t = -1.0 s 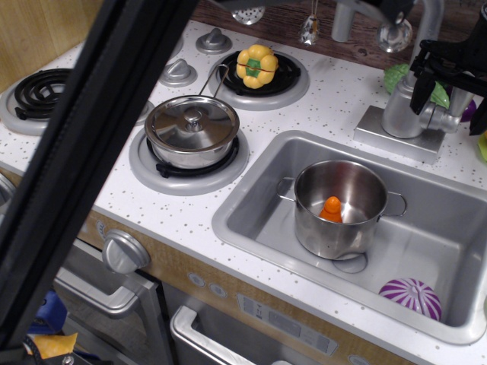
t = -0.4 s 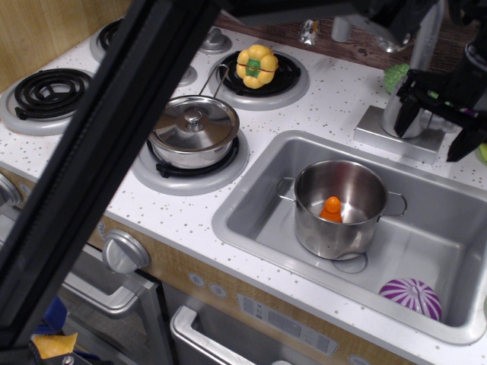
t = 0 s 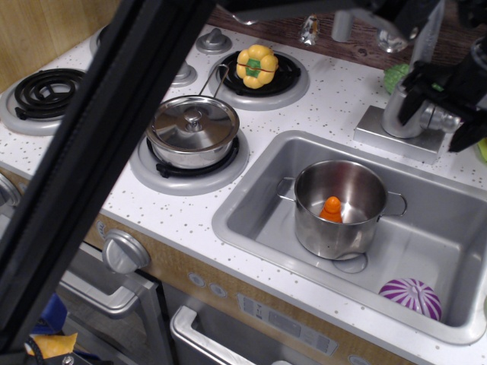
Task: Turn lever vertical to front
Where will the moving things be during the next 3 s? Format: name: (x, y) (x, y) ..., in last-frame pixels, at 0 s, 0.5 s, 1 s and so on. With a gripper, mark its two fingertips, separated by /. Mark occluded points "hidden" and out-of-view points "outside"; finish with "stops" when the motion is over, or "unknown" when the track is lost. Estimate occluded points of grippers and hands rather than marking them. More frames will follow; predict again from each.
black robot gripper: (402, 125)/(452, 151) (421, 105)/(468, 133) (422, 91)/(470, 119) (438, 93)/(471, 110) (441, 106)/(470, 118) (417, 145)/(438, 152) (386, 159)/(396, 161)

